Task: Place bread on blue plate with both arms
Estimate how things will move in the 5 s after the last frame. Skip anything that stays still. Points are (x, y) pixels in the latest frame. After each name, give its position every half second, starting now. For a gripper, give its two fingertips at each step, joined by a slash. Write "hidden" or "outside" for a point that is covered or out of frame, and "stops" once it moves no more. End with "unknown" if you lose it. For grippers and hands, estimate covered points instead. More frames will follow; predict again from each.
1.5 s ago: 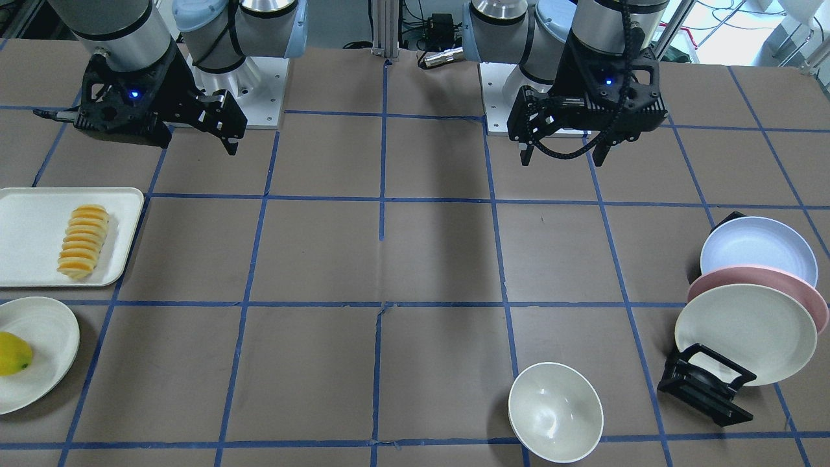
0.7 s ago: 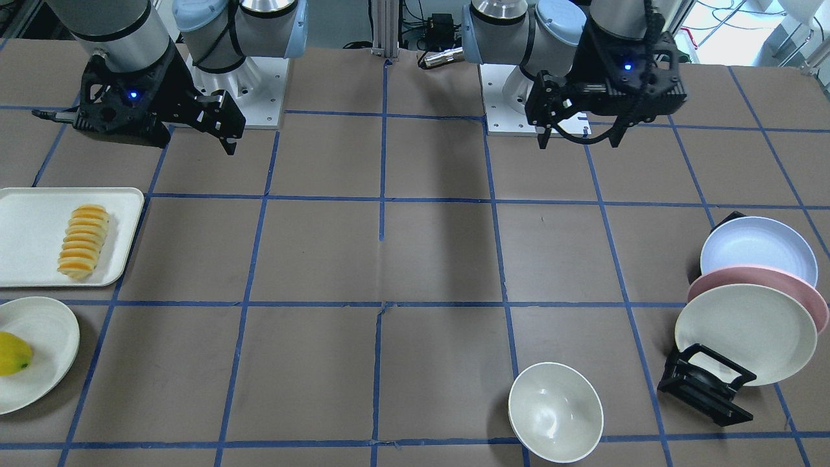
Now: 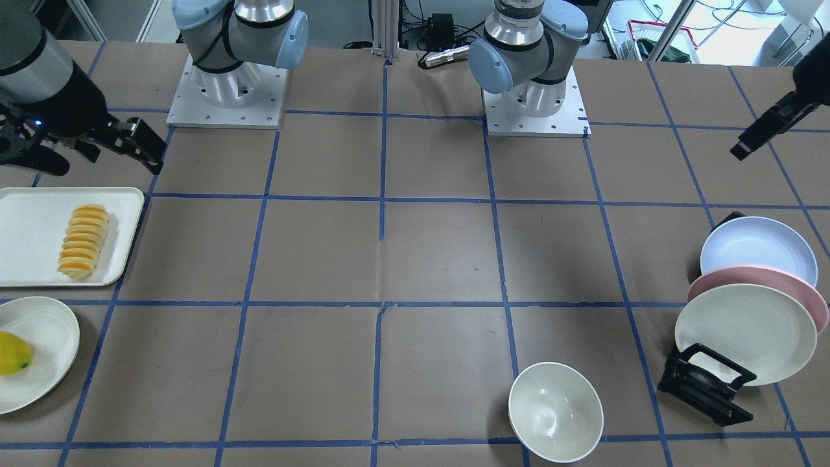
ridged yellow bread loaf: (83, 241) (83, 241) (83, 241) (83, 241) (83, 241) (80, 241) (72, 241) (38, 241) (45, 229) (91, 228) (142, 227)
blue plate: (759, 257) (759, 257) (759, 257) (759, 257) (759, 257) (759, 257) (761, 257) (772, 250) (767, 190) (663, 204) (548, 227)
robot's left gripper: (773, 129)/(734, 156) (802, 157)/(782, 190) (808, 191)/(786, 220) (807, 208)/(783, 235) (799, 222)/(782, 243) (790, 234)/(784, 242) (793, 240)/(793, 240) (809, 224)/(809, 224) (812, 161)/(812, 161) (723, 152)/(723, 152) (594, 195)/(594, 195)
robot's right gripper: (159, 170)/(100, 159) (91, 202)/(32, 194) (77, 221)/(24, 216) (85, 236)/(35, 233) (100, 244)/(54, 242) (106, 247)/(67, 245) (82, 248)/(73, 247) (47, 247)/(37, 246) (51, 234)/(43, 234) (113, 237)/(105, 236) (166, 236)/(159, 235)

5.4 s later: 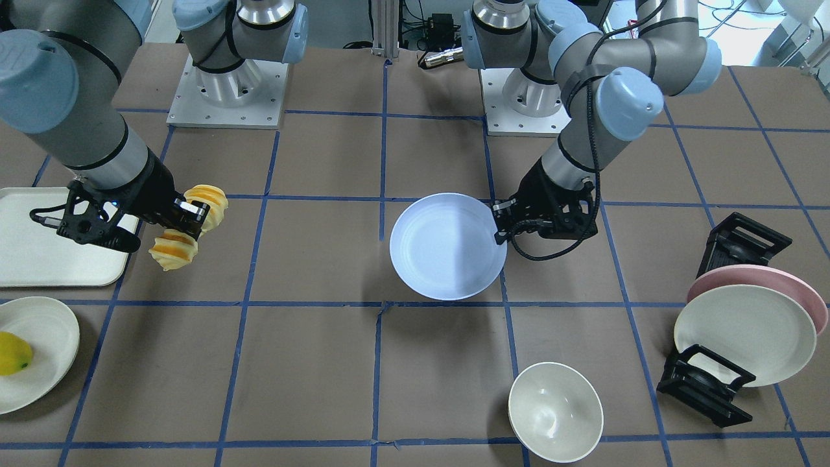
ridged yellow bread loaf: (187, 227) (241, 239) (291, 252) (339, 265) (374, 277) (380, 279) (388, 280) stops
blue plate: (447, 246) (405, 264) (387, 273) stops
robot's left gripper: (498, 241)/(498, 241) (444, 261)/(444, 261) (431, 263)/(431, 263) (450, 266)/(421, 269) (513, 246)/(466, 244) (572, 190)/(516, 184) (594, 144)/(533, 136) (601, 134)/(537, 126) (620, 155)/(554, 151) (614, 168)/(547, 162) (612, 168)/(546, 162)
robot's right gripper: (198, 235)/(190, 234) (242, 246)/(235, 245) (313, 257)/(306, 255) (352, 270)/(345, 269) (378, 281)/(371, 281) (384, 278)/(378, 277) (402, 275)/(366, 273) (400, 270)/(353, 267) (324, 254)/(272, 244) (246, 232)/(193, 217) (225, 189)/(166, 174)

